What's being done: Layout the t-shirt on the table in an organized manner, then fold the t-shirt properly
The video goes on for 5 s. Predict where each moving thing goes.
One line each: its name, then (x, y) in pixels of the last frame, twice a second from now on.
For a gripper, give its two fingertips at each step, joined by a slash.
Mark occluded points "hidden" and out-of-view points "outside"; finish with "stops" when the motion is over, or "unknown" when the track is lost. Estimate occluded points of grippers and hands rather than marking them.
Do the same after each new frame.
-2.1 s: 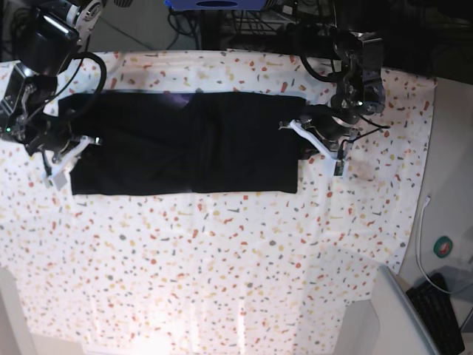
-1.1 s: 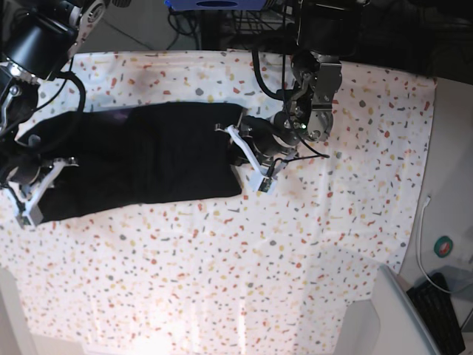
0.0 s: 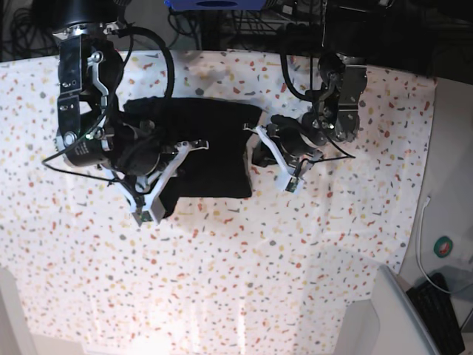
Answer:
black t-shirt: (183, 150) (185, 147) (187, 145) (189, 148) (192, 147) (205, 142) (208, 141) (211, 138) stops
robot's left gripper: (259, 163)/(259, 162) (251, 162)/(251, 162) (235, 144)/(235, 144) (236, 154)/(236, 153) (287, 157)/(286, 157) (356, 118)/(355, 118) (358, 114)/(358, 114) (376, 115)/(376, 115) (419, 97)/(419, 97) (405, 96)/(404, 96) (413, 96)/(413, 96)
robot's right gripper: (180, 176)/(176, 177) (194, 169)/(190, 169) (188, 184)/(184, 184) (188, 176)/(184, 176) (188, 175)/(184, 174) (207, 171)/(203, 171) (223, 158)/(218, 158) (251, 143)/(230, 144) (219, 182)/(219, 182) (253, 181)/(252, 181) (228, 129)/(228, 130)

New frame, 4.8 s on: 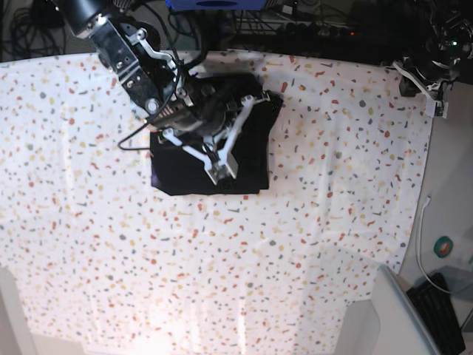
black t-shirt: (212, 135) (214, 142) (214, 143) (214, 144) (213, 147) (211, 150) (206, 149) (194, 142) (187, 140) (184, 143) (182, 145)
robot's left gripper: (404, 95)/(404, 95) (403, 96)/(403, 96) (374, 128)/(370, 127) (290, 171)/(255, 161) (247, 157)/(215, 148) (235, 166)/(228, 164) (218, 179)/(217, 173) (187, 170)/(186, 164) (173, 189)/(171, 168) (200, 211)/(192, 198) (322, 129)/(322, 129)
robot's right gripper: (238, 142)/(238, 142) (234, 156)/(234, 156) (171, 178)/(171, 178) (118, 160)/(118, 160) (103, 151)/(102, 151) (98, 147)/(98, 147) (73, 154)/(73, 154) (131, 131)/(130, 131) (137, 123)/(137, 123) (137, 115)/(137, 115) (124, 194)/(124, 194)

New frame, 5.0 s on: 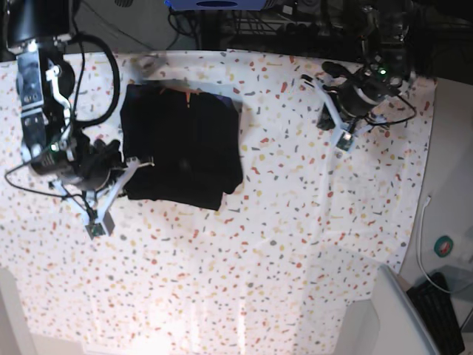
black t-shirt: (182, 145) (182, 145) (182, 145) (181, 145) (177, 145) (173, 145) (168, 146) (164, 146) stops
robot's left gripper: (322, 129)/(322, 129) (340, 157)/(312, 145) (279, 188)/(251, 174) (246, 192)/(220, 176) (232, 190)/(205, 173) (349, 148)/(319, 138) (395, 132)/(366, 127) (393, 122)/(364, 118) stops
robot's right gripper: (124, 194)/(124, 194) (163, 200)/(137, 207) (149, 199)/(123, 205) (140, 201)/(115, 206) (138, 201)/(129, 202) (125, 205)/(123, 206) (99, 193)/(97, 193) (97, 190)/(84, 188) (179, 215)/(159, 223) (202, 224)/(181, 232) (198, 207)/(180, 213)

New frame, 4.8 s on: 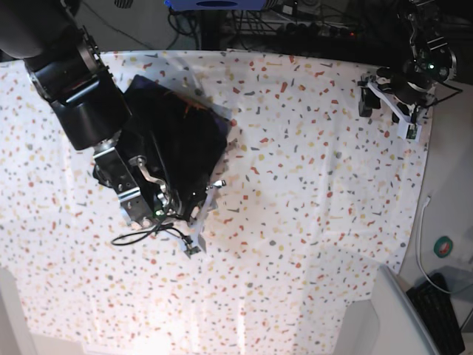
robot's left gripper: (392, 120)/(364, 116) (392, 119)/(364, 115) (393, 120)/(364, 116) (377, 130)/(348, 123) (224, 185)/(224, 185) (208, 159)/(207, 159) (217, 146)/(217, 146) (218, 145)/(218, 144) (219, 141)/(219, 141) stops
robot's right gripper: (207, 207)/(186, 214) (194, 215)/(192, 215) (166, 229)/(164, 229) (159, 230)/(158, 230) (155, 225)/(153, 226) (154, 225)/(152, 225) (160, 224)/(158, 224) (172, 211)/(171, 211) (173, 229)/(147, 230) (125, 201)/(101, 198) (115, 188)/(113, 188)

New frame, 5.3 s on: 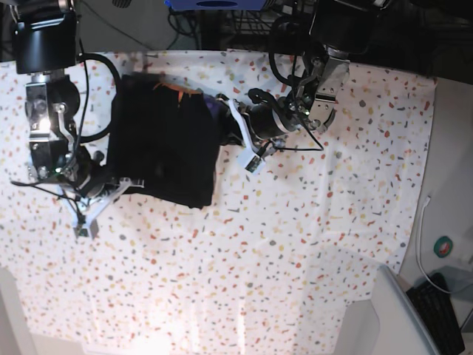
black t-shirt: (164, 139) (160, 143) (165, 142) (177, 140) (177, 140) (177, 140) (174, 139) stops
robot's left gripper: (222, 139)/(222, 139) (222, 139)/(222, 139) (227, 140)/(226, 140) (270, 151)/(270, 151) (263, 143)/(262, 143) (249, 122)/(249, 122) (241, 112)/(241, 112) (248, 114)/(248, 114) (211, 133)/(211, 133) (219, 124)/(219, 124) (207, 119)/(207, 119)
robot's right gripper: (113, 200)/(111, 200) (99, 195)/(97, 195) (114, 212)/(88, 207) (109, 200)/(90, 198) (105, 150)/(105, 150) (104, 144)/(104, 144) (105, 137)/(105, 137) (111, 125)/(111, 125) (124, 127)/(124, 127) (131, 115)/(131, 115) (132, 106)/(132, 106)

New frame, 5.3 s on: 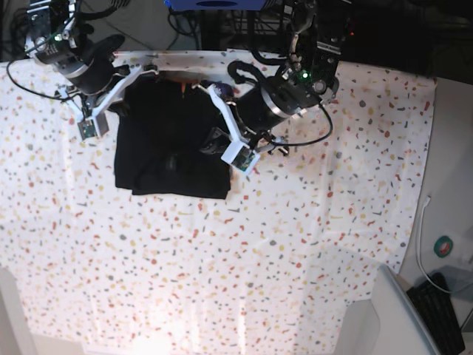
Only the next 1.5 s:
robot's left gripper: (207, 149)/(207, 149) (299, 22)/(299, 21) outside outside
robot's right gripper: (127, 119)/(127, 119) (60, 15)/(60, 15) outside outside

